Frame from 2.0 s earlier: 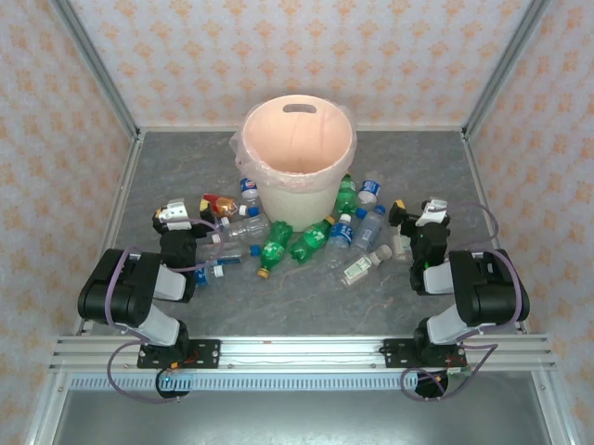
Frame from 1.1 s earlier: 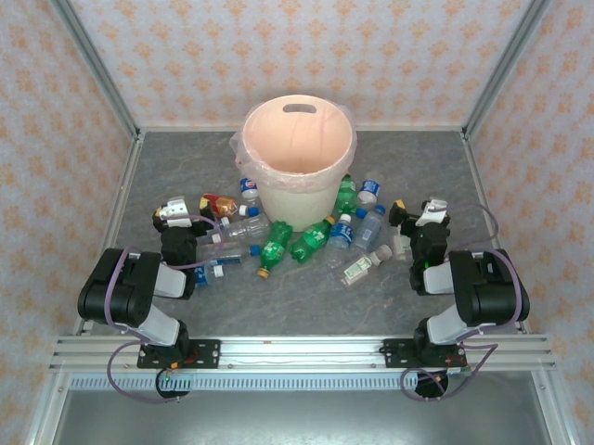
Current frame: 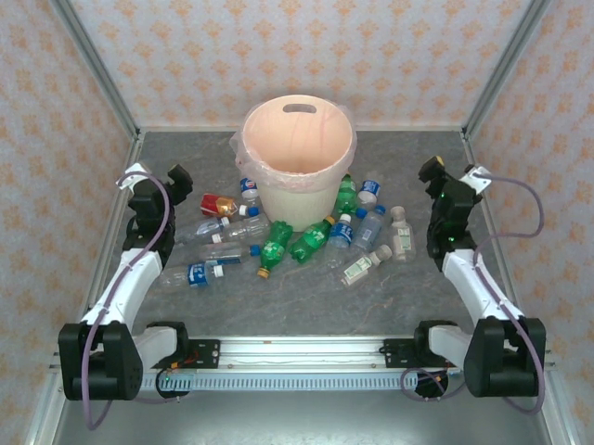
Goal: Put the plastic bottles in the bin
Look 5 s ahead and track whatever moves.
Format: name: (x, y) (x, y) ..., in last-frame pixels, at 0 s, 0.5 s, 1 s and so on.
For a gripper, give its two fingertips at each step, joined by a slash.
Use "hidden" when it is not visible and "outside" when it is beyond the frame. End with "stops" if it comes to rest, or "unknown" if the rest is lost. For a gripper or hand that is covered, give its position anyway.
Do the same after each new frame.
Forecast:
square clear bottle with pale green label: (402, 235) (402, 235) (402, 235) (401, 234) (401, 234) (400, 234) (376, 190) (353, 147) (326, 117) (297, 134) hidden
robot's left gripper: (146, 190)/(174, 169) (162, 207)/(189, 187) (187, 206)/(216, 193) (200, 203)/(228, 193) (199, 201)/(228, 191) (199, 199)/(227, 189) (187, 184)/(216, 172) (175, 164)/(203, 150) (195, 163)/(222, 154) (191, 168)/(220, 161) (200, 170)/(229, 164)
robot's right gripper: (439, 161)/(466, 183) (420, 169)/(446, 186) (402, 208)/(422, 217) (393, 213)/(411, 219) (392, 214)/(408, 219) (398, 214)/(410, 217) (415, 179)/(428, 184) (404, 97)/(417, 103) (315, 81)/(329, 83) (277, 102)/(301, 102) (288, 97)/(327, 100)

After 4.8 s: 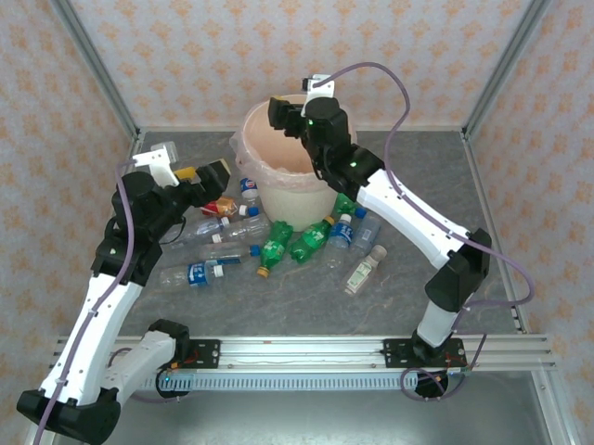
square clear bottle with pale green label: (364, 271) (364, 271) (364, 271) (364, 271) (364, 271) (365, 272) (368, 272) (378, 248) (385, 169) (372, 106) (314, 117)
robot's left gripper: (193, 169)/(223, 162) (208, 169)/(236, 165) (220, 168)/(247, 167) (222, 168)/(249, 168) (222, 170)/(249, 170) (222, 170)/(249, 170) (221, 170)/(248, 170) (221, 170)/(248, 170) (205, 166)/(234, 160) (196, 166)/(227, 155) (188, 177)/(218, 163)
robot's right gripper: (278, 99)/(311, 100) (315, 105)/(356, 112) (369, 157)/(404, 174) (364, 233)/(391, 254) (359, 256)/(382, 278) (355, 262)/(375, 280) (357, 267)/(371, 280) (370, 245)/(383, 258) (378, 162)/(396, 173) (350, 96)/(372, 104) (301, 116)/(323, 116)

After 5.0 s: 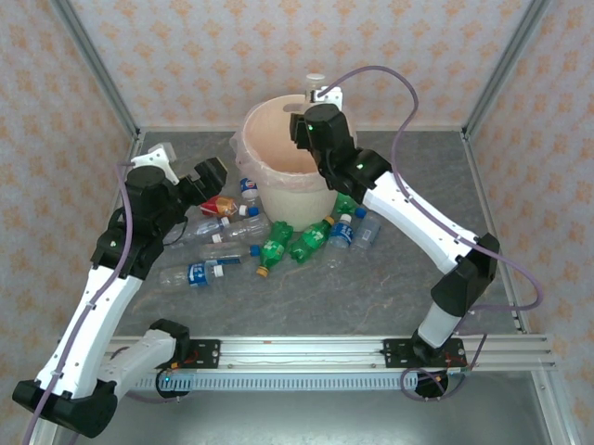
square clear bottle with pale green label: (314, 117) hidden hidden (282, 178) stops
blue-label bottle with white cap: (190, 275) (190, 275) (190, 275) (190, 275) (190, 276) (191, 277) (188, 253) (183, 212) (177, 171) (220, 146) (280, 122)
robot's left gripper: (188, 177)/(218, 163) (179, 194)/(208, 174) (166, 233)/(191, 206) (161, 279)/(177, 247) (171, 297)/(181, 266) (176, 294)/(183, 270) (174, 284)/(178, 263) (159, 246)/(165, 225) (145, 178)/(156, 157) (207, 106)/(227, 92) (258, 98)/(287, 96)
robot's right gripper: (301, 116)/(323, 116) (287, 113)/(328, 111) (295, 120)/(336, 117) (302, 132)/(343, 128) (303, 132)/(343, 127) (299, 130)/(340, 123) (295, 127)/(336, 121) (295, 125)/(336, 123) (322, 129)/(362, 135) (331, 136)/(370, 143) (341, 140)/(379, 149)

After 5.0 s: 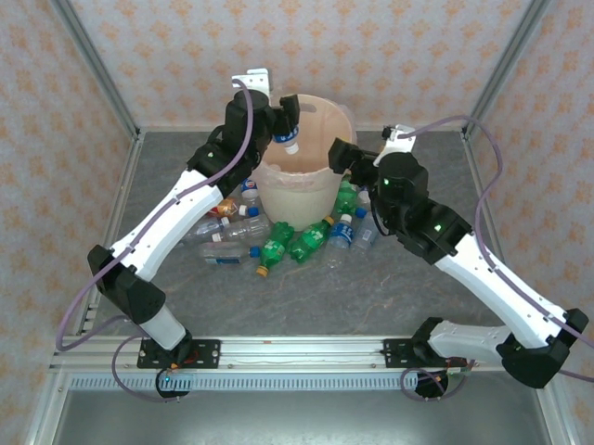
clear bottle with blue cap: (228, 253) (228, 253) (228, 253) (228, 253) (228, 253) (228, 253) (228, 252) (228, 252) (224, 249) (209, 213) (190, 165)
robot's left gripper: (258, 98)/(286, 96) (250, 104)/(291, 103) (207, 148)/(245, 139) (186, 205)/(217, 188) (190, 257)/(209, 234) (205, 267)/(216, 243) (209, 269)/(219, 244) (212, 262)/(221, 237) (211, 252)/(217, 236) (197, 233)/(203, 218) (173, 165)/(183, 152)
robot's right gripper: (341, 140)/(379, 148) (345, 158)/(382, 164) (351, 179)/(386, 183) (349, 201)/(380, 206) (350, 213)/(377, 223) (350, 222)/(376, 230) (352, 225)/(378, 231) stops

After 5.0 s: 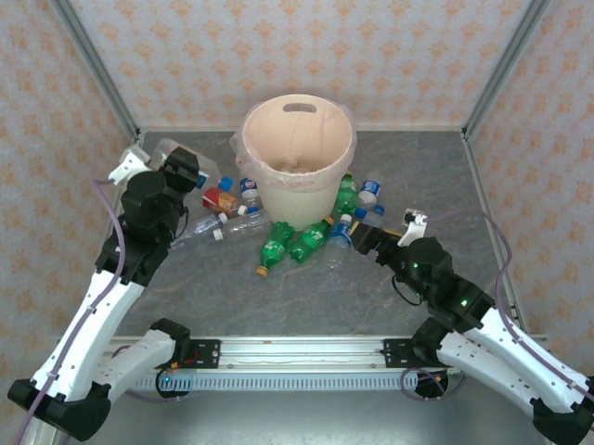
bluish bottle with blue cap: (368, 229) (368, 229) (368, 229) (368, 229) (368, 229) (368, 229) (368, 229) (368, 229) (373, 230) (379, 226) (388, 210)
robot's left gripper: (174, 164)/(183, 151) (232, 110)/(251, 105) (269, 108)/(290, 110) (262, 110)/(301, 113) (250, 129)/(290, 132) (239, 182)/(271, 182) (233, 208)/(261, 208) (235, 213)/(262, 213) (232, 215)/(259, 215) stops
robot's right gripper: (356, 224)/(381, 231) (356, 224)/(380, 231) (361, 220)/(382, 223) (362, 219)/(383, 222) (367, 215)/(389, 221) (358, 215)/(388, 226) (367, 214)/(393, 227) (368, 215)/(390, 229) (365, 219)/(387, 232) (371, 226)/(389, 235) (379, 208)/(393, 216)

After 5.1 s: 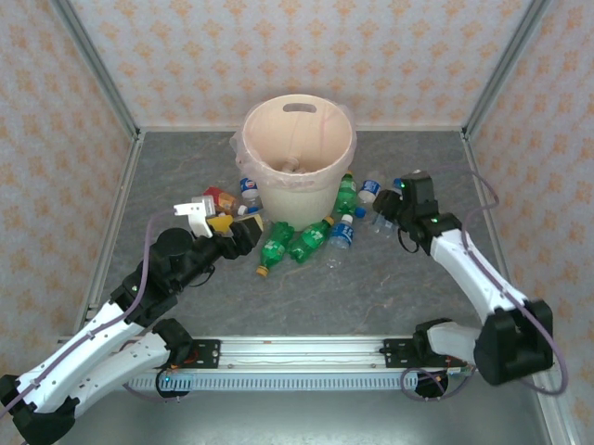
bluish bottle with blue cap: (389, 208) (372, 166) (354, 137) (329, 153) (317, 169) stops
robot's left gripper: (231, 217)/(258, 217) (224, 213)/(251, 211) (222, 211)/(249, 209) (220, 212)/(248, 209) (219, 212)/(247, 209) (223, 218)/(253, 214) (204, 223)/(235, 213) (171, 218)/(198, 198) (168, 216)/(190, 194) (180, 234)/(198, 210) (198, 238)/(215, 216)
robot's right gripper: (381, 201)/(395, 209) (382, 150)/(395, 155) (344, 121)/(360, 124) (325, 112)/(346, 114) (324, 110)/(361, 113) (349, 142)/(383, 145) (351, 185)/(380, 187) (355, 201)/(380, 200) (360, 210)/(385, 206) (363, 214)/(388, 209) (364, 213)/(389, 210)

